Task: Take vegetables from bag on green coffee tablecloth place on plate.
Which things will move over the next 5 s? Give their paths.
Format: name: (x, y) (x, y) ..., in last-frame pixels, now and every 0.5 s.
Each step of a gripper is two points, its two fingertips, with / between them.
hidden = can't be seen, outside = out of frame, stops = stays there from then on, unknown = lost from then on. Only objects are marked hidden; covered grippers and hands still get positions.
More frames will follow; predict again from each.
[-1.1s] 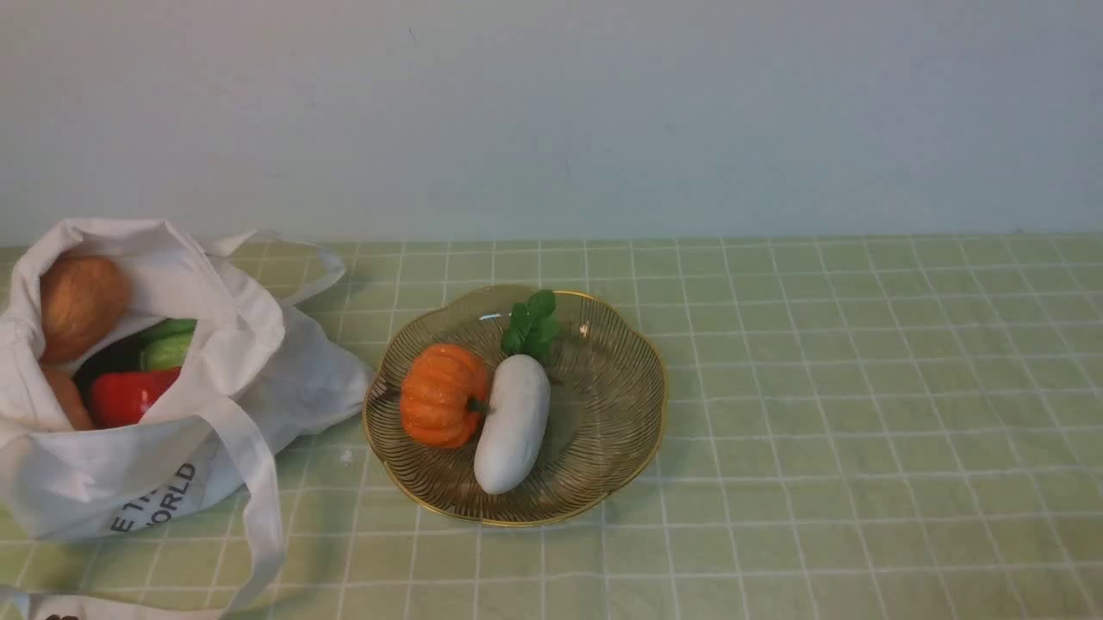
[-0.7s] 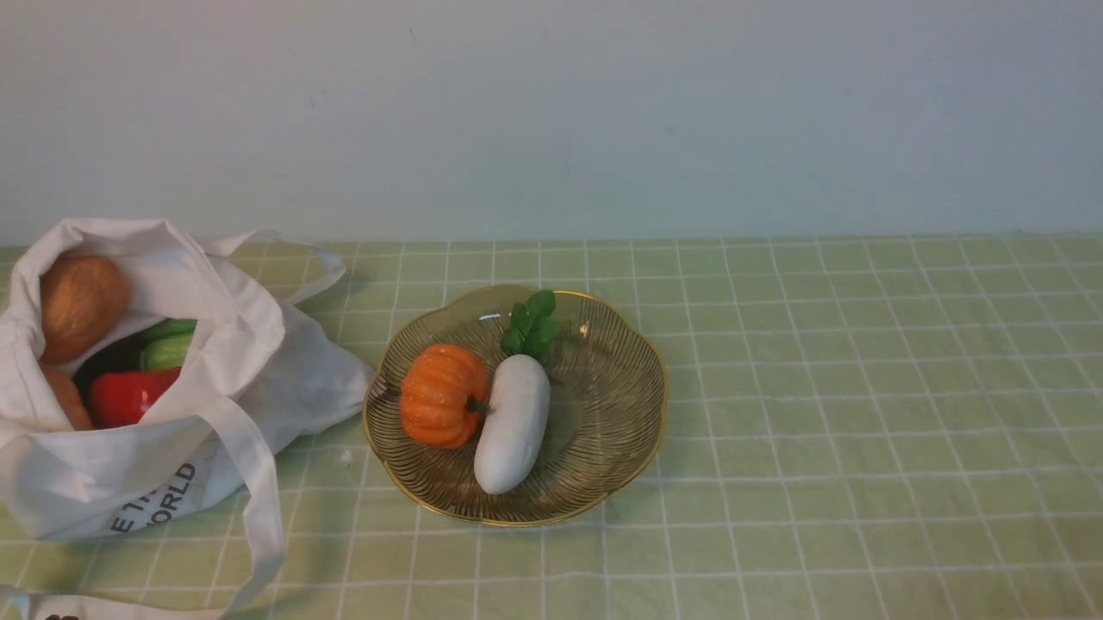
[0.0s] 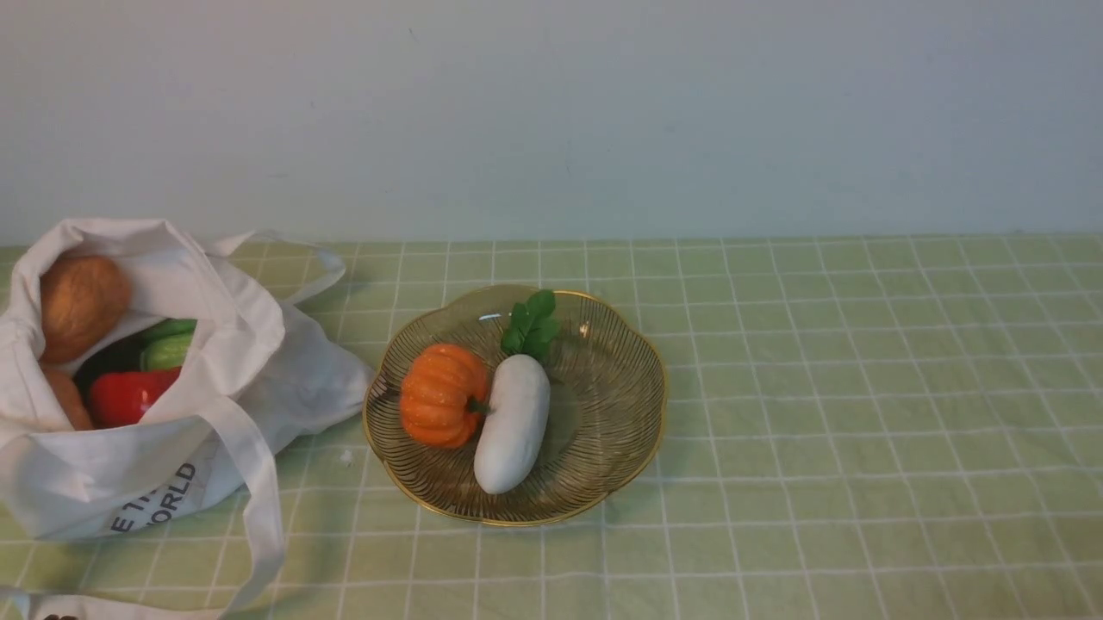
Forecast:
brown oval potato: (81, 307) (81, 307) (81, 307) (81, 307) (81, 307) (81, 307) (71, 310) (83, 304) (96, 298) (188, 294) (430, 312)
robot's left gripper: outside (29, 555)/(29, 555) outside (116, 441)/(116, 441) (79, 288)/(79, 288) (81, 260)/(90, 262) (53, 262)/(134, 291) (31, 269)/(113, 304) (31, 292)/(92, 314) (131, 246)/(196, 263) (442, 259)/(497, 272)

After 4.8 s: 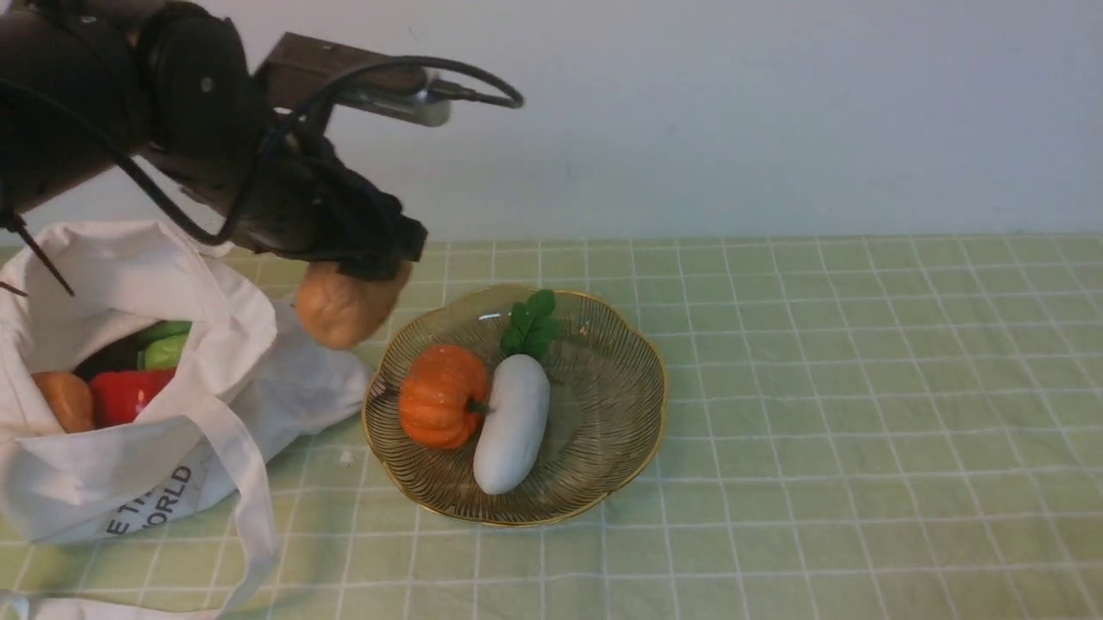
brown oval potato: (353, 294) (584, 348) (601, 396) (601, 391) stops
robot's left gripper: (328, 248)/(386, 264) (567, 306)/(619, 318) (563, 333)/(632, 352) (526, 157)/(530, 158) (274, 137)/(274, 137) (52, 312)/(52, 312) (56, 446)/(56, 446) outside outside stops

